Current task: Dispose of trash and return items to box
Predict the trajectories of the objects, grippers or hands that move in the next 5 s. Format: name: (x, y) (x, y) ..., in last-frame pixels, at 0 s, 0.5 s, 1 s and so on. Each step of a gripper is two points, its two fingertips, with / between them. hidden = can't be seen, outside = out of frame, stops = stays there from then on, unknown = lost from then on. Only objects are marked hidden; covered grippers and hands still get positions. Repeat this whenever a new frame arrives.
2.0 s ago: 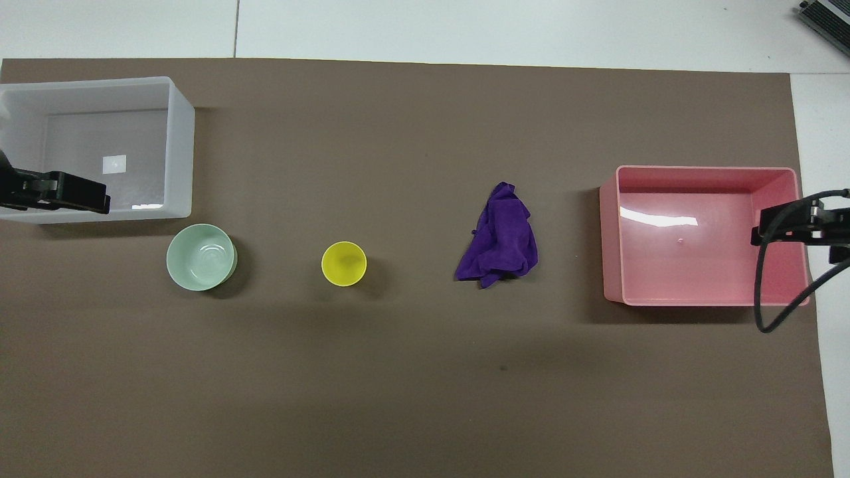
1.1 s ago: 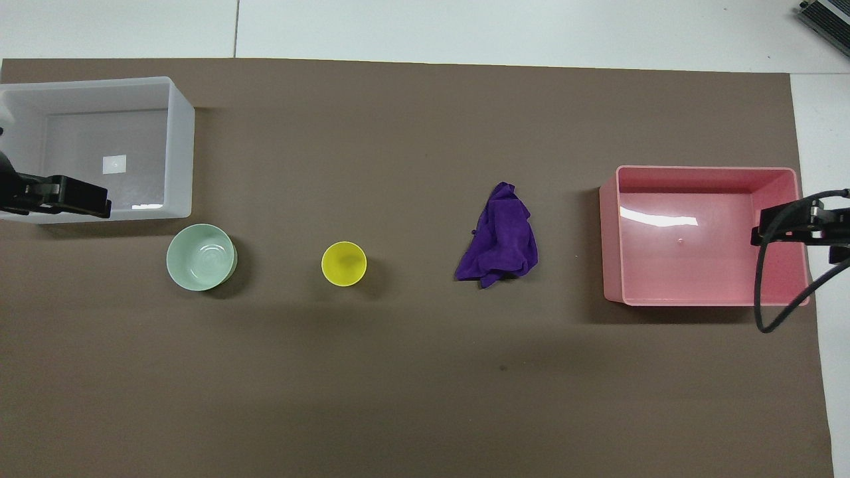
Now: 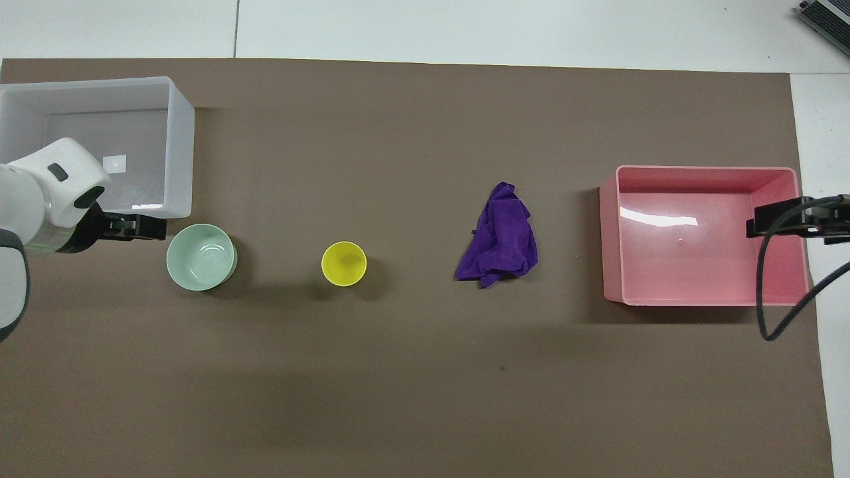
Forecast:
pale green bowl: (201, 256) (201, 256) (201, 256) (206, 256) (209, 260) (153, 218) (98, 152) (90, 130) (106, 138) (111, 142) (112, 142)
purple cloth: (501, 239) (501, 239) (501, 239) (501, 239) (501, 239) (501, 238) (511, 234) (526, 227) (578, 221) (657, 210) (718, 208)
robot's left gripper: (159, 231)/(98, 230) (180, 253)/(128, 254) (196, 257)/(147, 258) (196, 259)/(168, 261) (187, 262)/(186, 262) (128, 220)/(127, 220) (70, 156)/(68, 156) (62, 136)/(61, 137) (83, 146)/(81, 147) (90, 148)/(83, 149) (91, 128)/(43, 132)
robot's right gripper: (825, 235)/(752, 229) (715, 207)/(649, 199) (602, 196)/(546, 191) (552, 216)/(503, 214) (522, 235)/(476, 237) (521, 245)/(483, 247) (514, 249)/(508, 249) (525, 237)/(519, 236) (574, 233)/(568, 231) (659, 219)/(652, 218) (743, 220)/(736, 219)

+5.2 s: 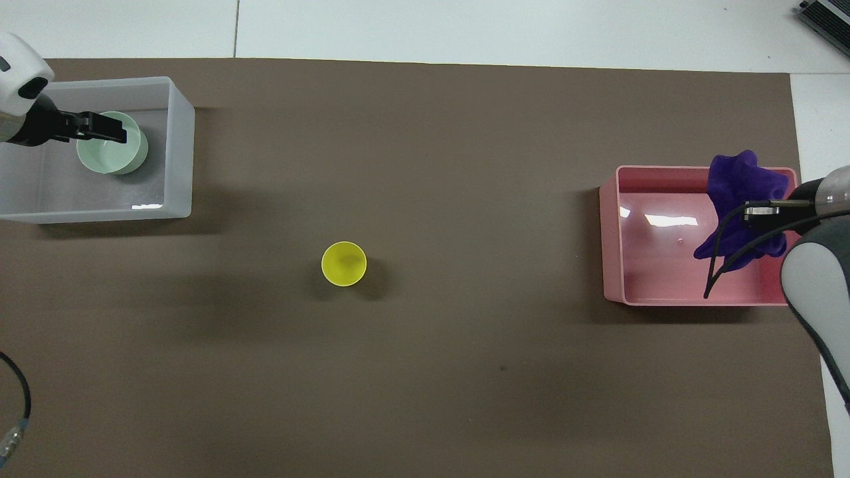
yellow cup: (344, 263) (344, 263) (344, 263) (344, 263) (343, 261) (313, 236) (220, 192) (121, 146) (89, 135) (99, 139) (106, 142)
purple cloth: (744, 208) (707, 228) (689, 240) (678, 242) stops
robot's left gripper: (121, 136)/(67, 135) (234, 183)/(180, 182) (317, 230)/(270, 229) (339, 255)/(302, 252) (333, 259)/(323, 259) (309, 240)/(307, 240) (202, 192)/(200, 192) (91, 145)/(89, 145) (52, 128)/(51, 129) (80, 142)/(79, 142) (94, 141)/(74, 144)
robot's right gripper: (752, 222)/(745, 222) (711, 241)/(706, 240) (696, 254)/(691, 253) (706, 250)/(672, 248) (715, 231)/(662, 225) (710, 225)/(652, 215) (763, 216)/(695, 203) (832, 234)/(754, 218) outside/(778, 226) outside/(776, 239) (847, 253)/(769, 243)

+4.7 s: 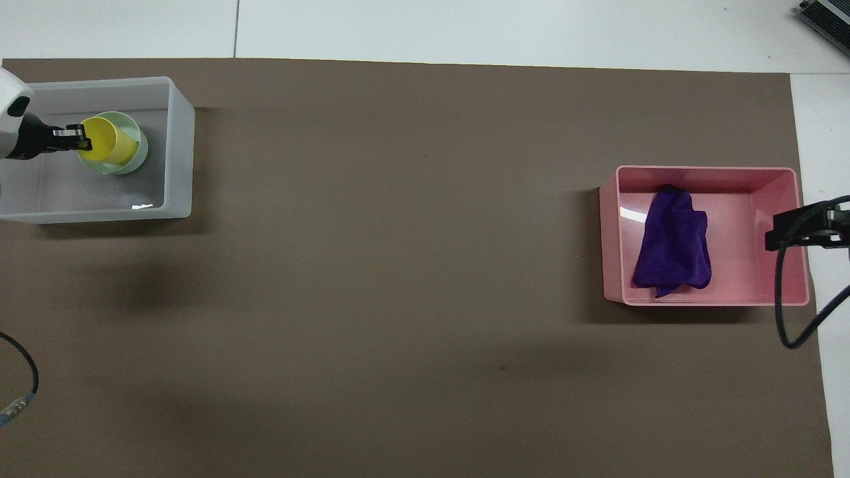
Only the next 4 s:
robot's left gripper: (85, 143)/(84, 143) (96, 134)/(62, 139) (123, 154)/(69, 154) (140, 179)/(78, 173) (122, 190)/(52, 181) (108, 208)/(33, 197) (101, 219)/(25, 209) (99, 222)/(24, 213) unknown
robot's right gripper: outside/(773, 242) (845, 254)/(767, 245) (837, 253)/(761, 244) stops

